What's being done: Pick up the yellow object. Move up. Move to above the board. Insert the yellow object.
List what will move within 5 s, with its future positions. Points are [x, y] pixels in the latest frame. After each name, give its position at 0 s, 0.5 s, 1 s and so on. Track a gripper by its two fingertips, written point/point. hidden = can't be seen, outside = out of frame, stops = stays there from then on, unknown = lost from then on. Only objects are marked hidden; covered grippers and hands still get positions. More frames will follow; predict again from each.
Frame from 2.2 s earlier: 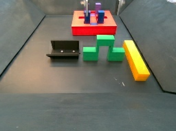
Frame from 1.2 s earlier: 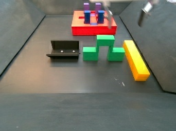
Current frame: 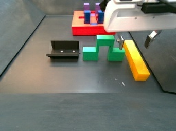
gripper: [120, 48]/[144, 47] [123, 54]/[145, 53] [124, 54]/[147, 54] [124, 55]/[146, 56] [124, 56]/[145, 57] [123, 56]/[145, 57] [124, 57]/[145, 57] [125, 59]/[147, 60] [121, 57]/[143, 59] [120, 56]/[142, 58] [120, 56]/[142, 57]

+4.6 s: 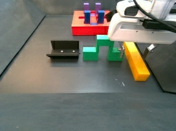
gripper: [121, 56]/[143, 58] [119, 56]/[141, 58] [114, 57]/[136, 58] [117, 57]/[139, 58] [119, 59]/[141, 61] [125, 56]/[147, 58] [123, 55]/[145, 56] [123, 54]/[144, 54] [124, 56]/[146, 57] stops

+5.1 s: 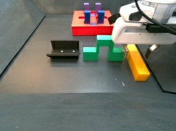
gripper: [124, 57]/[145, 57] [125, 58]/[146, 58] [125, 54]/[146, 55] [126, 56]/[148, 56] [130, 57]/[152, 57] [130, 58]/[152, 58] [130, 58]/[152, 58] [130, 58]/[151, 58] [127, 60]/[149, 60] [132, 60]/[142, 60] [130, 60]/[140, 60]

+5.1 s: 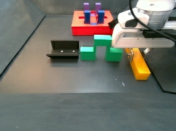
yellow bar: [137, 60] [139, 59] [137, 56] [144, 38] [168, 1] hidden hidden hidden hidden hidden [93, 1]
gripper: [130, 60]/[140, 60] [132, 59]/[141, 58] [130, 55]/[140, 56] [137, 38]/[148, 38] outside outside outside outside outside outside outside

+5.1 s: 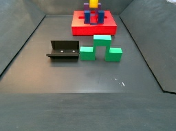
yellow bar: [93, 1] [93, 3] [93, 5] [93, 5] [93, 5] [94, 5] [94, 6] [94, 9] [93, 13] [93, 15] [93, 15]
gripper: outside [90, 3]/[97, 4] [89, 5]/[96, 5] [88, 6]/[95, 6] [88, 6]/[95, 6] [89, 6]/[96, 6] [89, 6]/[96, 6] [89, 10]/[96, 10] [88, 14]/[95, 13] [89, 14]/[95, 14] [89, 16]/[95, 16]

